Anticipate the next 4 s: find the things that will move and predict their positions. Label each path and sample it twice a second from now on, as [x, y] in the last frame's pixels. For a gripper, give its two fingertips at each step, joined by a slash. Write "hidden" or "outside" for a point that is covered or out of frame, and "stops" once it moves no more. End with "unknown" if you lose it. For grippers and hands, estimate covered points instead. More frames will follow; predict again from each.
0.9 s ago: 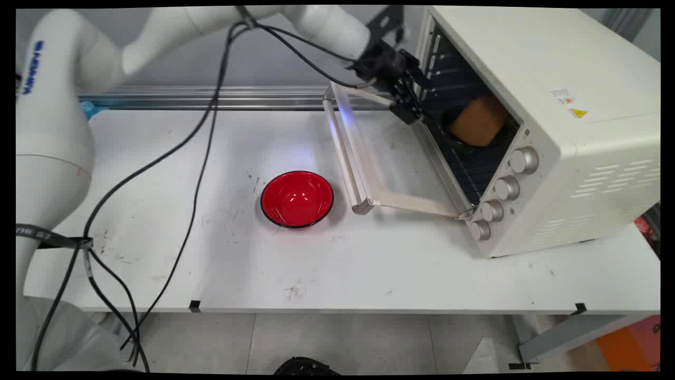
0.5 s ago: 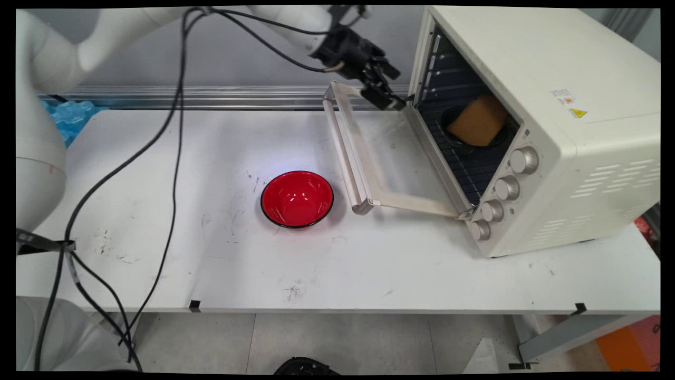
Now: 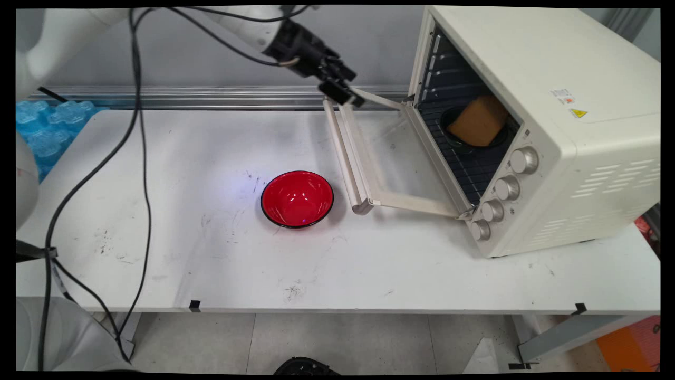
glass oven door: [392, 151] [392, 151] [392, 151] [392, 151] [392, 151] [392, 150] [404, 141] [417, 130] [431, 119]
black robot gripper: [361, 103]/[356, 80] [324, 115]/[321, 95] [310, 130]/[310, 116] [312, 138]/[311, 134] [326, 149]/[325, 145] [341, 151]/[340, 146] [359, 136]/[358, 130] [378, 115]/[377, 110] [397, 95]/[395, 90]

